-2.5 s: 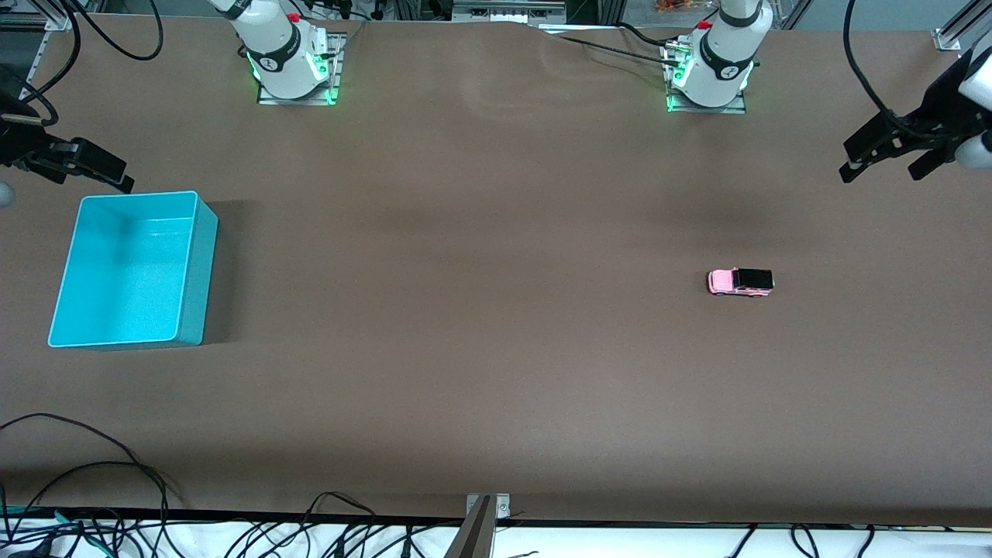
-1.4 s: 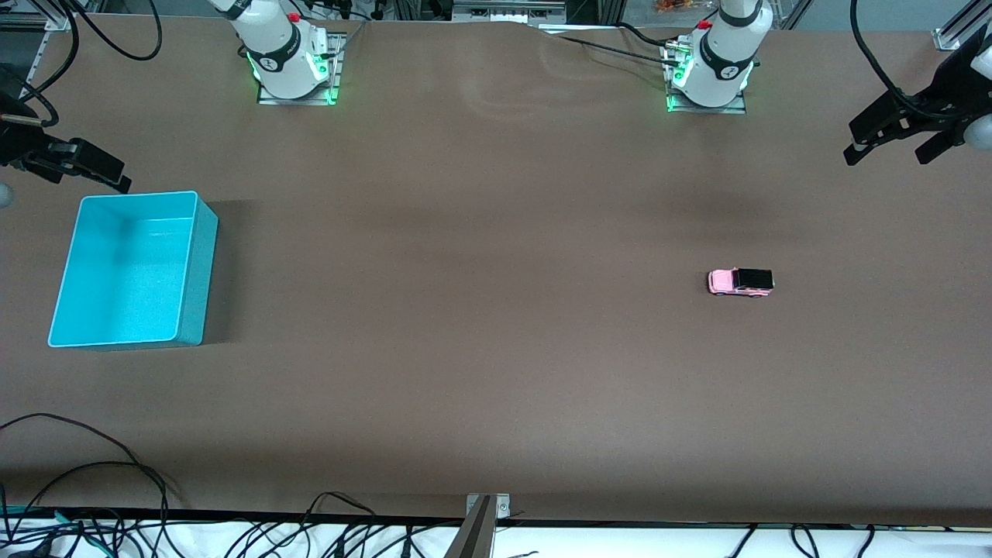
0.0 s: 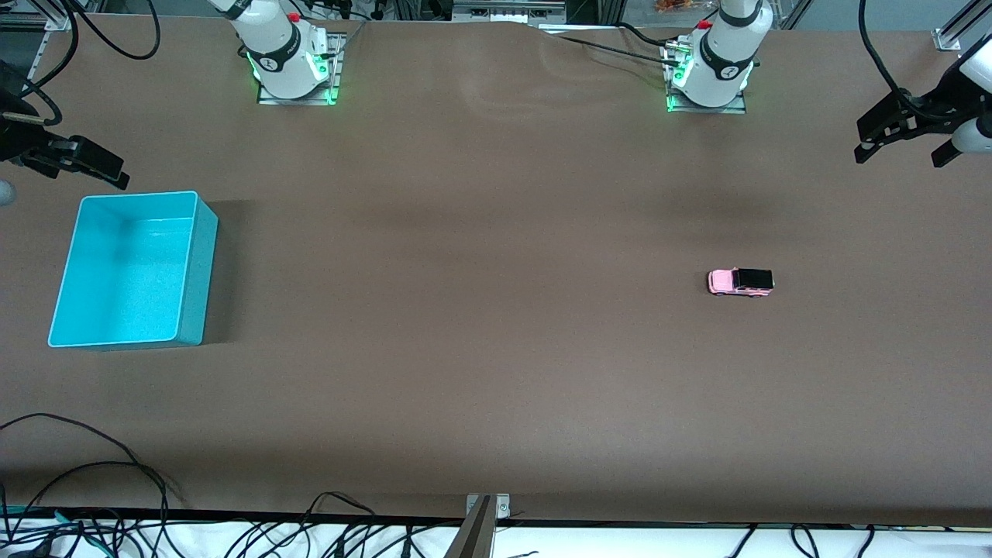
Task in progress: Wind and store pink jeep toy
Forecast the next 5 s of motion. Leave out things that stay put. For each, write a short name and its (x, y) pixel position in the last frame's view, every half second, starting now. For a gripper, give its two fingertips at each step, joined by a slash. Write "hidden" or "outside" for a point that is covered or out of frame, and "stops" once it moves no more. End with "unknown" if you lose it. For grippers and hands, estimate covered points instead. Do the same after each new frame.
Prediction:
robot's left gripper: (860, 156)/(931, 160) (860, 157)/(930, 158) (858, 158)/(927, 158) (858, 160)/(927, 160) (839, 184)/(903, 183) (795, 234)/(850, 233) (757, 275)/(805, 274) (731, 267)/(774, 271) (732, 254)/(764, 283) (744, 257)/(757, 297) (745, 257)/(749, 296)

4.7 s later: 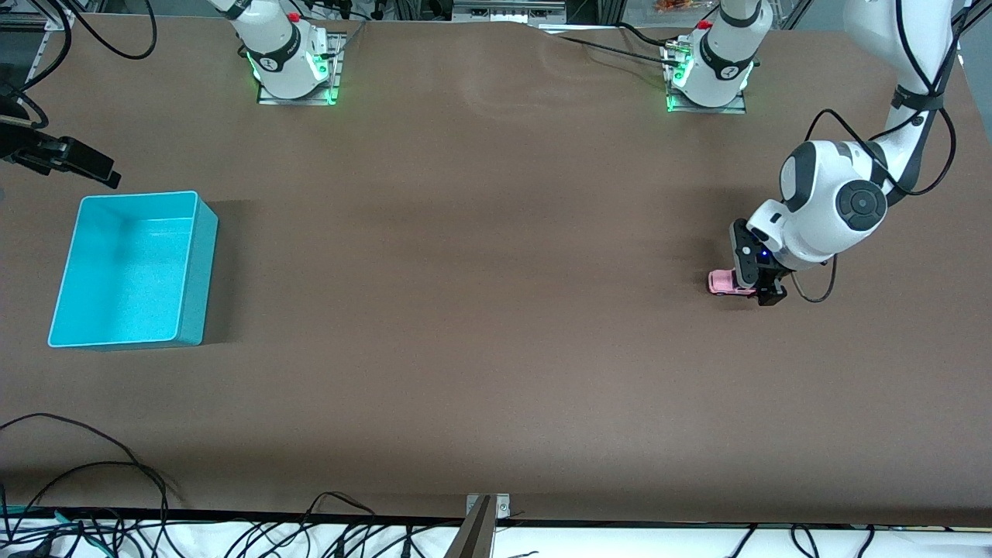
pink toy jeep with black roof: (741, 282) (741, 282) (741, 282) (741, 283) (740, 284) (739, 285) (727, 283) (722, 281) (721, 279) (724, 279) (735, 279)
robot's left gripper: (745, 256)/(753, 295) (745, 259)/(748, 298) (748, 261)/(751, 299) (751, 264)/(755, 296) (753, 272)/(756, 292) (753, 274)/(757, 294) (734, 273)/(738, 293) (729, 268)/(733, 288) (730, 268)/(733, 288) (734, 268)/(738, 288) (744, 268)/(748, 288)

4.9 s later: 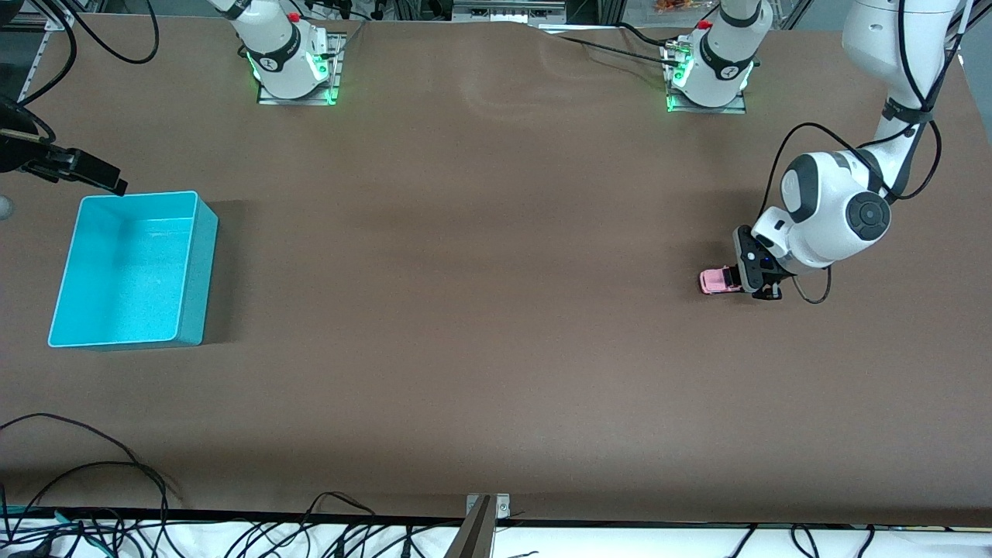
pink toy jeep with black roof: (732, 279) (749, 278) (767, 276) (791, 274) (818, 270) (825, 267) (801, 267) (732, 263) (626, 260) (487, 254) (338, 245)
robot's left gripper: (741, 268)/(745, 288) (761, 267)/(765, 287) (775, 266)/(779, 285) (801, 264)/(804, 283) (830, 259)/(833, 279) (837, 256)/(840, 276) (838, 253)/(843, 291) (876, 264)/(887, 305) (896, 263)/(911, 305) (894, 262)/(911, 304) (883, 249)/(911, 293)

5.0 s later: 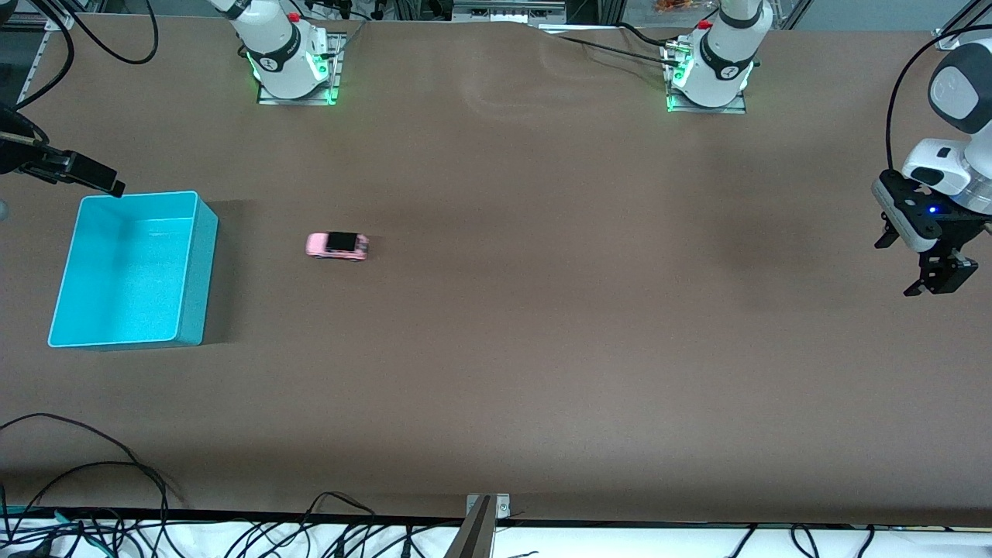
pink toy jeep with black roof: (338, 245) (242, 239) stops
robot's left gripper: (883, 249)/(911, 293) (879, 237)/(917, 279) (869, 228)/(916, 268) (866, 203)/(924, 237) (873, 191)/(937, 210) (868, 171)/(933, 179) (867, 171)/(932, 179) (867, 170)/(932, 178) (868, 170)/(934, 179) (870, 172)/(935, 179) (876, 176)/(942, 184)
robot's right gripper: (61, 179)/(119, 190) (61, 179)/(119, 191) (64, 184)/(121, 196) (62, 190)/(119, 202) (70, 191)/(126, 202) (97, 212)/(150, 220) (126, 231)/(177, 232) (157, 248)/(205, 237) (176, 247)/(218, 229) (197, 240)/(228, 209) (218, 244)/(238, 210)

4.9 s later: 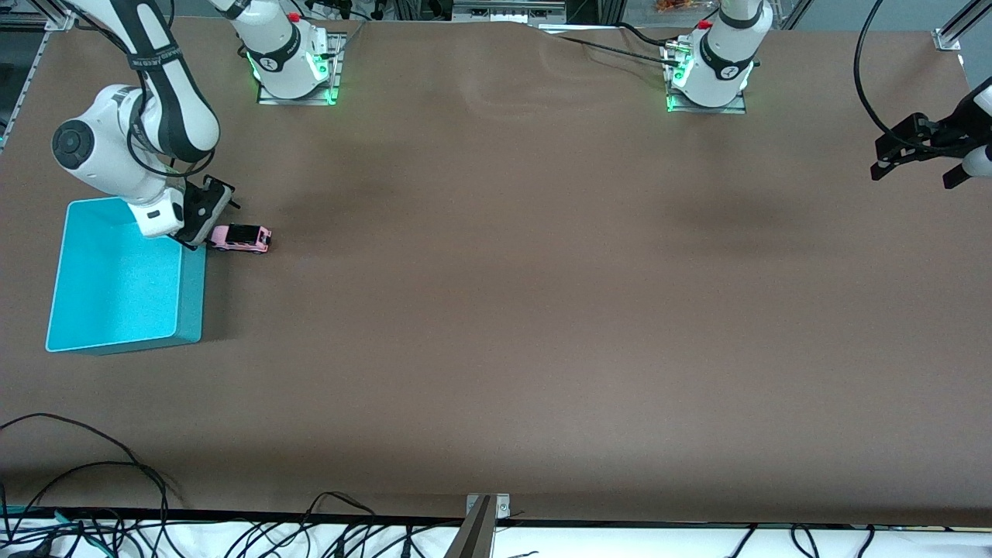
pink toy jeep with black roof: (242, 239) (242, 239) (242, 239) (246, 239) (240, 246) (214, 247) (184, 245) (157, 240) (148, 240) stops
robot's right gripper: (215, 243)/(236, 209) (230, 253)/(247, 219) (238, 252)/(253, 221) (246, 248)/(254, 229) (243, 257)/(252, 237) (218, 269)/(225, 247) (181, 257)/(189, 234) (157, 252)/(162, 229) (136, 246)/(139, 224) (146, 252)/(149, 232) (151, 251)/(155, 231)

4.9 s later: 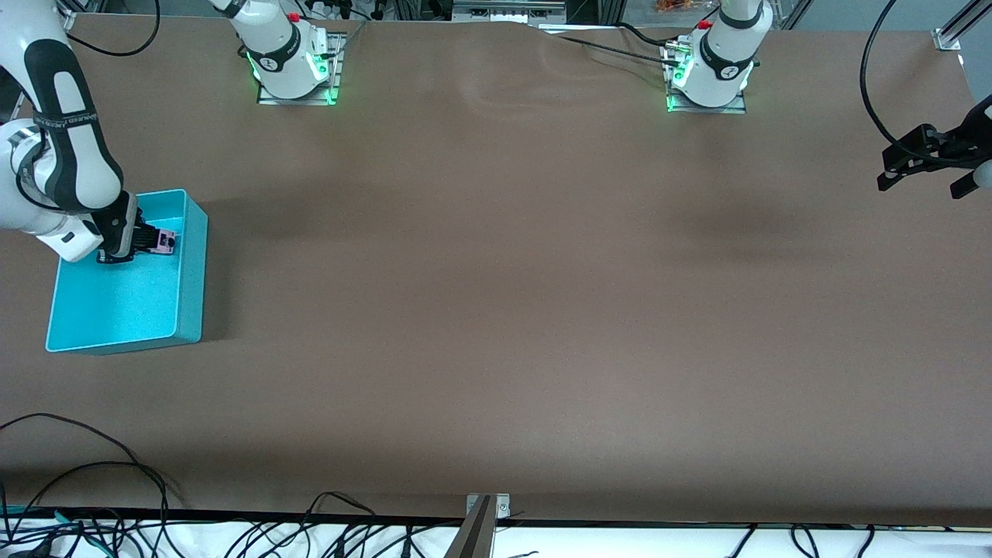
robot's right gripper: (149, 251)/(153, 231) (154, 251)/(157, 231) (148, 258)/(154, 230) (130, 256)/(142, 219) (131, 264)/(157, 228) (121, 271)/(158, 240) (119, 274)/(161, 248) (83, 259)/(137, 242) (68, 233)/(126, 230) (53, 206)/(113, 207) (40, 203)/(104, 203)

